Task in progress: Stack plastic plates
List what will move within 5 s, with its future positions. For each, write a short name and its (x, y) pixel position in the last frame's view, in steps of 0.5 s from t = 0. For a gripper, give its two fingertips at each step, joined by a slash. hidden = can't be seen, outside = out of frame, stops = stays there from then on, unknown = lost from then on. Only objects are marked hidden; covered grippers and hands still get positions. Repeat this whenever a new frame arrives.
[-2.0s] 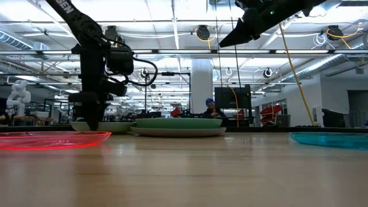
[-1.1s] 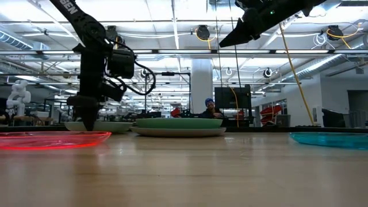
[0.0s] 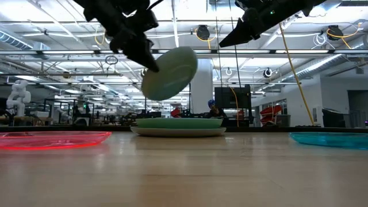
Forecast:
pale green plate: (170, 74) (171, 81) (172, 89) (172, 96) (173, 103) (174, 120) stops
robot's left gripper: (157, 70)/(157, 70) (164, 84)/(164, 84) (161, 86)/(161, 86) (160, 87)/(160, 87) (159, 87)/(158, 88) (158, 85)/(156, 85) (150, 70)/(148, 70) (141, 40)/(140, 40) (138, 41)/(138, 42) (139, 40)/(138, 41) (140, 37)/(140, 38)
robot's right gripper: (220, 44)/(220, 45) (220, 44)/(220, 44) (220, 44)/(220, 44) (220, 44)/(220, 44) (220, 44)/(220, 45) (220, 44)/(220, 45) (221, 52)/(224, 57) (272, 78)/(280, 86) (352, 105)/(360, 104) (312, 110)/(311, 111) (299, 127)/(295, 127)

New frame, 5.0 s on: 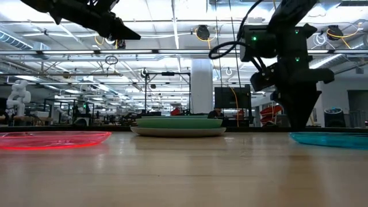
translucent blue plate: (339, 140) (339, 130) (332, 137) (313, 140) (274, 126) (228, 103) (181, 79) (172, 85) (172, 98) hidden hidden
robot's left gripper: (140, 37)/(140, 38) (140, 38)/(139, 38) (139, 38)/(139, 39) (139, 39)/(139, 39) (139, 39)/(139, 39) (139, 39)/(139, 40) (139, 39)/(139, 39) (138, 29)/(138, 29) stops
robot's right gripper: (299, 127)/(295, 127) (300, 136)/(295, 136) (297, 136)/(292, 136) (279, 132)/(278, 133) (277, 131)/(277, 131) (240, 109)/(240, 109) (198, 82)/(198, 82) (200, 81)/(200, 81) (193, 95)/(193, 95) (195, 98)/(195, 98) (192, 97)/(196, 98)

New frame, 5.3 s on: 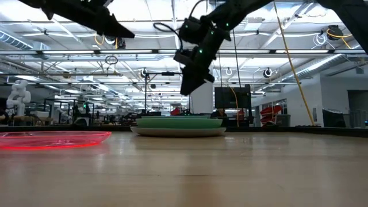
robot's left gripper: (134, 36)/(134, 36) (115, 64)/(114, 60) (111, 58)/(108, 53) (98, 72)/(98, 66) (77, 104)/(70, 102) (81, 112)/(75, 111) (76, 118)/(70, 117) (71, 125)/(64, 124) (77, 125)/(71, 125) (80, 125)/(77, 124) (77, 126)/(70, 125)
robot's right gripper: (183, 92)/(186, 93) (163, 55)/(164, 57) (182, 36)/(182, 37) (216, 26)/(216, 27) (217, 28)/(217, 29) (217, 29)/(217, 30) (217, 30)/(217, 31) (217, 30)/(217, 31) (218, 34)/(218, 35) stops

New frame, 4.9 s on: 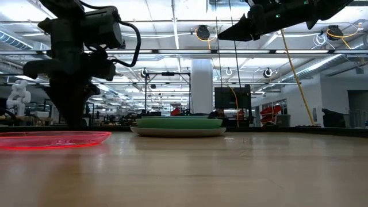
translucent pink plate: (49, 140) (49, 140) (49, 140) (49, 140) (48, 139) (52, 136) (82, 123) (136, 94) (162, 76) (164, 85) (165, 94)
robot's left gripper: (76, 125)/(72, 125) (77, 131)/(67, 131) (78, 138)/(68, 136) (75, 138)/(70, 136) (72, 137)/(71, 136) (70, 131)/(70, 131) (100, 110)/(100, 110) (136, 80)/(136, 80) (152, 66)/(152, 66) (151, 77)/(151, 77) (155, 92)/(155, 92)

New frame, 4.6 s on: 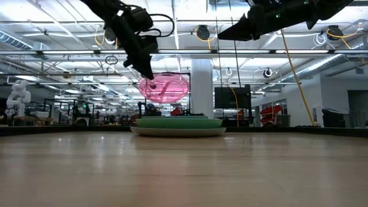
translucent pink plate: (164, 88) (165, 95) (166, 103) (166, 106) (166, 106) (166, 106) (166, 106) hidden hidden hidden hidden
robot's left gripper: (152, 78)/(152, 78) (154, 95)/(155, 95) (156, 96)/(156, 96) (156, 96)/(156, 96) (156, 96)/(156, 96) (156, 96)/(156, 96) (156, 96)/(156, 96) (156, 96)/(157, 96) (160, 93)/(161, 92) (161, 69)/(161, 67) (142, 41)/(141, 38)
robot's right gripper: (218, 35)/(218, 36) (218, 36)/(218, 37) (218, 36)/(218, 37) (218, 36)/(219, 37) (218, 36)/(219, 37) (218, 36)/(219, 37) (218, 36)/(219, 37) (218, 36)/(219, 37) (219, 39)/(219, 40) (219, 40)/(220, 42) (206, 22)/(207, 27)

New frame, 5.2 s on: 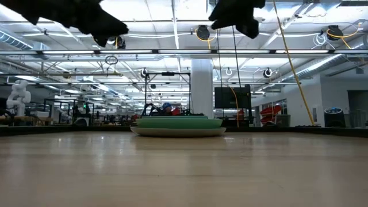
translucent blue plate: hidden hidden hidden hidden hidden hidden hidden hidden hidden (240, 77) (197, 75)
robot's left gripper: (128, 31)/(126, 27) (110, 9)/(106, 5) (108, 15)/(104, 11) (108, 15)/(105, 10) (110, 17)/(107, 12) (110, 17)/(107, 13) (110, 17)/(107, 13) (110, 16)/(107, 12) (111, 14)/(108, 10) (113, 14)/(110, 10) (111, 24)/(109, 21)
robot's right gripper: (210, 20)/(212, 27) (302, 59)/(308, 64) outside outside outside outside outside outside outside (258, 70)/(258, 70) (208, 73)/(208, 73)

